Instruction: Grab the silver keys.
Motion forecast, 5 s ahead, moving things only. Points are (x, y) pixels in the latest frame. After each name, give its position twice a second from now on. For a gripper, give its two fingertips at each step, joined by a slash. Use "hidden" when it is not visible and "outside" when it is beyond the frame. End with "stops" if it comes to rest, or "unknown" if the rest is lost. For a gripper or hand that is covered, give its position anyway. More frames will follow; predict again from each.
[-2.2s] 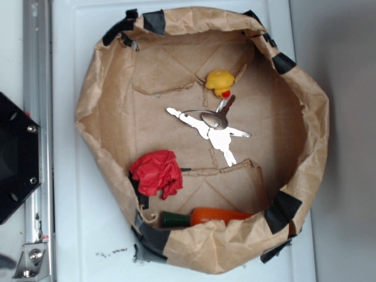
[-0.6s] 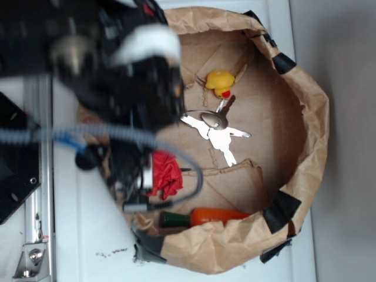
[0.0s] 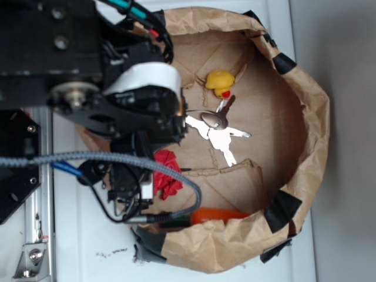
silver keys: (211, 128) (211, 128) (211, 128) (211, 128) (211, 128) (211, 128) (212, 128) (212, 128) (214, 136) (214, 137) (213, 134)
robot's right gripper: (152, 110)/(154, 174) (188, 103)/(194, 164) (205, 81)/(216, 136) (189, 65)/(198, 119) (190, 66)/(198, 119) (211, 83)/(219, 133) (213, 84)/(222, 133) (217, 96)/(222, 121) (213, 111)/(215, 124) (213, 114)/(215, 127) (207, 127)/(209, 142)

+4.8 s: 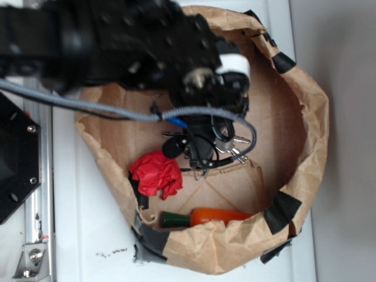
silver keys: (213, 134) (213, 134) (213, 134) (213, 134) (213, 134) (213, 134) (213, 134) (213, 134) (213, 135) (209, 128) (209, 122)
robot's right gripper: (209, 119)/(211, 133) (211, 135)/(212, 151) (215, 109)/(217, 139) (204, 83)/(209, 137) (196, 78)/(200, 132) (193, 101)/(201, 150) (200, 110)/(211, 158) (201, 109)/(212, 154) (200, 123)/(204, 143) (199, 123)/(201, 137) (202, 103)/(208, 116)

